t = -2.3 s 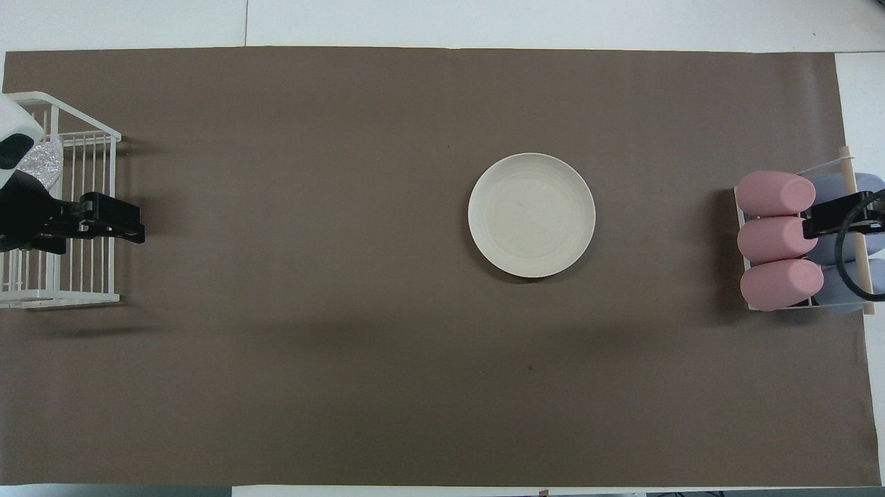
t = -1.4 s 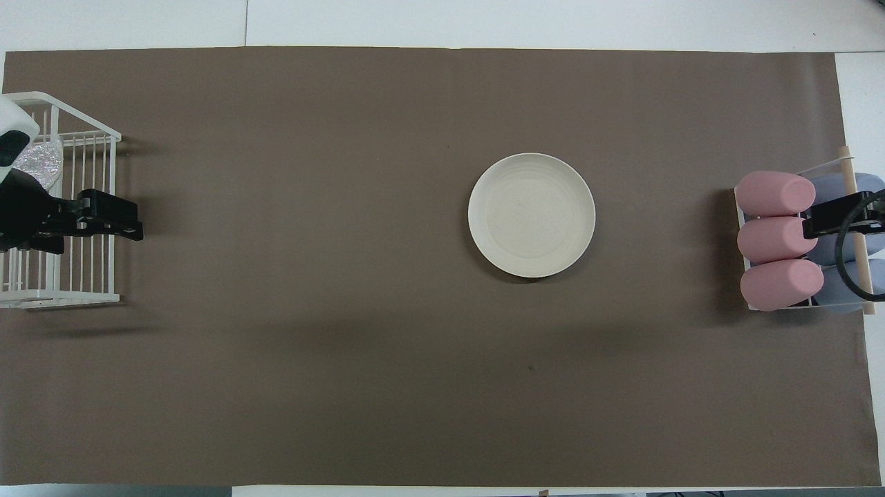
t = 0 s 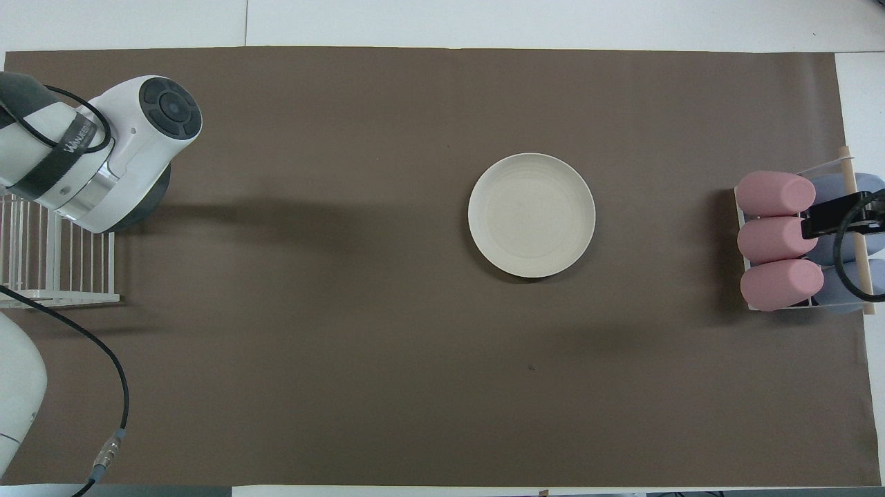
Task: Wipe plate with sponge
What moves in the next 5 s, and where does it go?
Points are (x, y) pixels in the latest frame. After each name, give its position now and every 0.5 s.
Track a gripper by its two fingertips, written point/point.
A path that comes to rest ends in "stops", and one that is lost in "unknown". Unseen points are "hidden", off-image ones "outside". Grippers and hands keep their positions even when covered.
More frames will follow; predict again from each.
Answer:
silver mesh sponge: hidden hidden hidden hidden hidden (151, 212) (265, 215) (363, 257) (436, 307) (436, 320) (433, 318)
robot's left gripper: (82, 169)/(13, 144) (67, 163)/(13, 143) (34, 155)/(31, 154) (17, 147)/(14, 146) (62, 178)/(59, 178) (145, 201)/(142, 202) (240, 174)/(238, 176) (338, 230)/(338, 232) (410, 287)/(409, 288) (415, 301)/(415, 302) (414, 296)/(414, 297)
robot's right gripper: outside/(808, 228) outside/(807, 228) outside/(807, 228) outside/(807, 227) outside/(806, 225) (877, 258)/(798, 233) (811, 289)/(750, 230) (694, 325)/(652, 251) (528, 331)/(520, 250) (465, 336)/(465, 261) (456, 358)/(453, 287)

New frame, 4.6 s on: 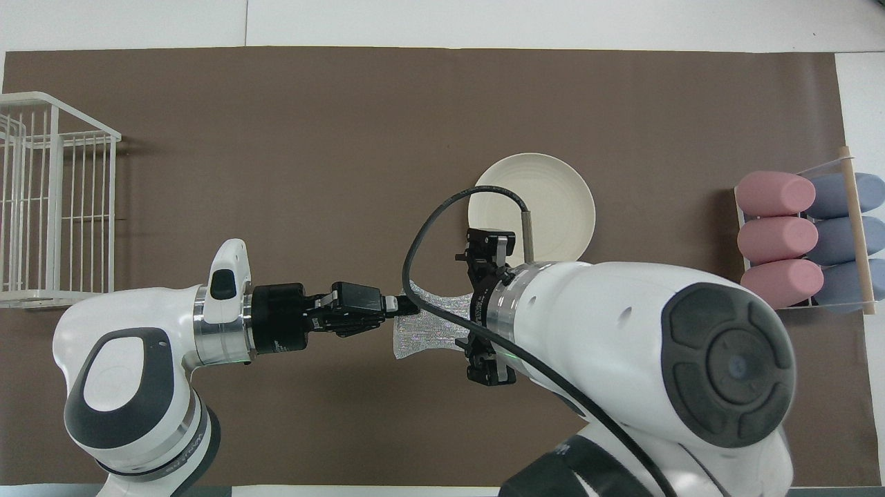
silver mesh sponge: (436, 322) (433, 318) (425, 319) (422, 322) (456, 295) (478, 264) (492, 249) (521, 239) (522, 236) (507, 235) (535, 225)
robot's left gripper: (415, 298)/(415, 299) (414, 296)/(414, 297) (416, 300)/(416, 301) (416, 305)/(415, 308) (392, 306)/(379, 323) (329, 289)/(305, 305) (271, 303)/(231, 309) (242, 306)/(193, 307) (235, 304)/(186, 306) stops
robot's right gripper: (465, 338)/(465, 264) (455, 358)/(452, 288) (449, 329)/(449, 312) (449, 324)/(449, 315) (487, 300)/(485, 291) (496, 247)/(495, 241) (511, 247)/(509, 241) (556, 225)/(553, 219) (528, 230)/(526, 224) (521, 227)/(519, 222) (554, 214)/(552, 209)

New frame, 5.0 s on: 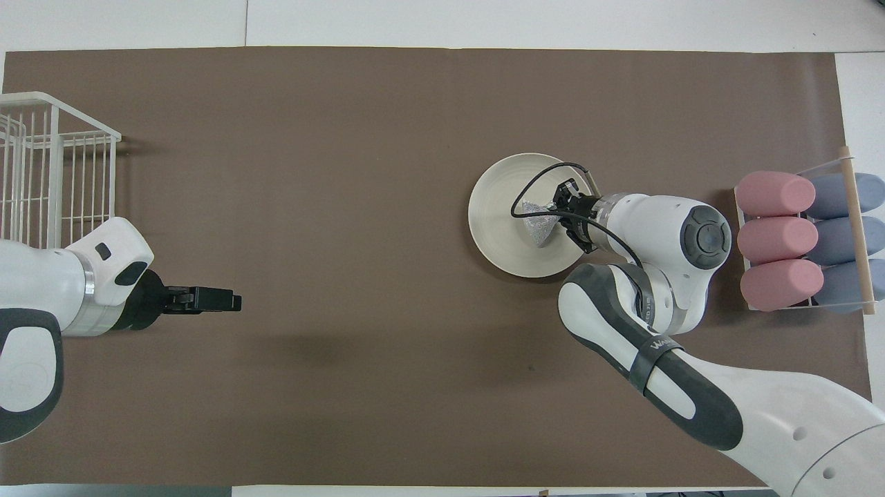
silver mesh sponge: (536, 225) (489, 242) (488, 240) (483, 254) (459, 274) (436, 294) (422, 306) (426, 306) (439, 305) (411, 287) (359, 270)
robot's left gripper: (235, 302)/(185, 304) (233, 296)/(184, 299) (239, 293)/(190, 298) (289, 269)/(262, 291) (347, 269)/(332, 300) (400, 282)/(386, 315) (412, 282)/(398, 314) (423, 297)/(421, 301) (422, 297)/(421, 299) (395, 280)/(394, 282) (322, 258)/(320, 260)
robot's right gripper: (555, 214)/(553, 208) (508, 233)/(505, 227) (507, 233)/(505, 227) (511, 247)/(508, 239) (479, 292)/(477, 283) (454, 312)/(452, 303) (458, 307)/(456, 298) (460, 306)/(458, 297) (490, 309)/(474, 277) (666, 276)/(605, 224) (808, 231)/(730, 206)

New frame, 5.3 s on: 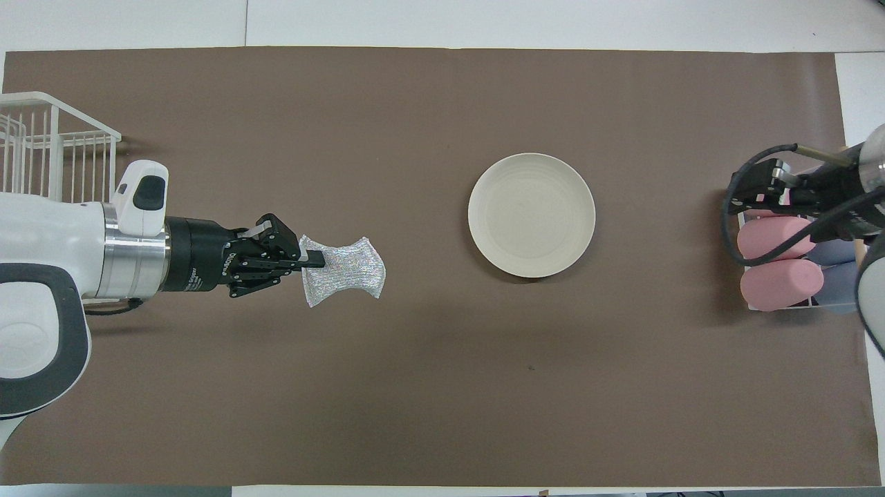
silver mesh sponge: (343, 271) (218, 262) (127, 257) hidden hidden hidden hidden hidden hidden hidden (43, 185)
robot's left gripper: (294, 253)/(292, 254) (207, 247)/(204, 248) (95, 231)/(91, 231) (11, 172)/(6, 172) (21, 172)/(18, 171) (33, 185)/(29, 185) (48, 183)/(24, 183) (74, 180)/(6, 182) (81, 164)/outside (85, 183)/(2, 205) (123, 224)/(46, 237)
robot's right gripper: (837, 230)/(757, 216) (880, 222)/(800, 224) (869, 219)/(790, 225) (884, 223)/(805, 226) stops

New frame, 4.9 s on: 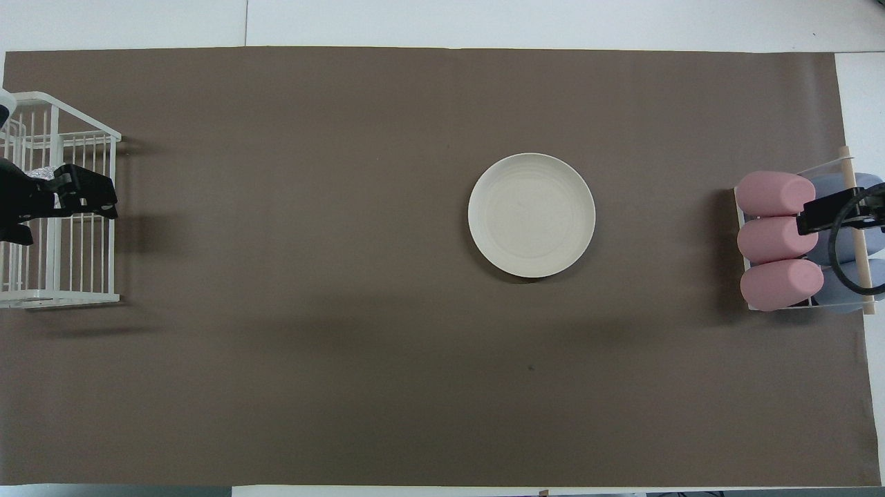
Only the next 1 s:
robot's left gripper: (117, 220)/(37, 236) (127, 230)/(53, 243) (138, 229)/(58, 236)

